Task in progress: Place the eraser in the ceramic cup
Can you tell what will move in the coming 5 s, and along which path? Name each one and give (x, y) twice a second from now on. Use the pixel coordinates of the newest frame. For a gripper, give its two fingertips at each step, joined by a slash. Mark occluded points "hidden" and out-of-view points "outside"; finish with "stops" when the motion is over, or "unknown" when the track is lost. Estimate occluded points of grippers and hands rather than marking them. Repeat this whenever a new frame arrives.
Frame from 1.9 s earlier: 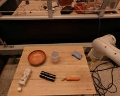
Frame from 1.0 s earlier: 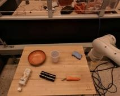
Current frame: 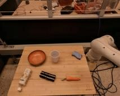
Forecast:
robot's right gripper: (89, 70)/(85, 56) (84, 71)/(79, 58) (77, 73)/(72, 59) (72, 74)/(66, 60) (67, 76)/(60, 62) (62, 78)/(55, 64) (59, 79)/(52, 66) (56, 80)/(49, 67) (53, 81)/(46, 68) (51, 82)/(45, 69) (51, 82)/(45, 70)

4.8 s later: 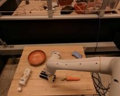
robot's right gripper: (51, 82)/(45, 70) (50, 82)/(45, 70) (50, 83)/(45, 70) (50, 83)/(45, 70) (50, 83)/(45, 70) (49, 83)/(45, 70) (49, 83)/(45, 70) (49, 83)/(45, 71) (49, 83)/(45, 71) (48, 82)/(45, 72) (47, 80)/(45, 75)

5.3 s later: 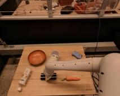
black striped eraser: (49, 76) (49, 75) (49, 74) (49, 72) (48, 70) (47, 68) (46, 66) (46, 64) (47, 62) (46, 60) (47, 58)
robot's right gripper: (46, 77)/(46, 76) (47, 75)/(46, 74) (47, 75)/(46, 73) (47, 75)/(46, 71) (46, 71)/(46, 70) (45, 69)/(44, 67) (43, 67)/(42, 66) (44, 64)/(43, 63) (44, 62)/(44, 61) (45, 60)/(44, 59) (46, 58)/(45, 57)

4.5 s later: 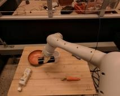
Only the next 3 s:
black striped eraser: (46, 60) (47, 58) (48, 57) (49, 55) (49, 54) (50, 54) (51, 53)
robot's right gripper: (45, 60)/(44, 59) (46, 58)/(45, 57) (46, 56)/(46, 55) (46, 55)/(46, 54) (47, 54)/(47, 53) (49, 54)/(48, 51) (50, 55)/(48, 49)

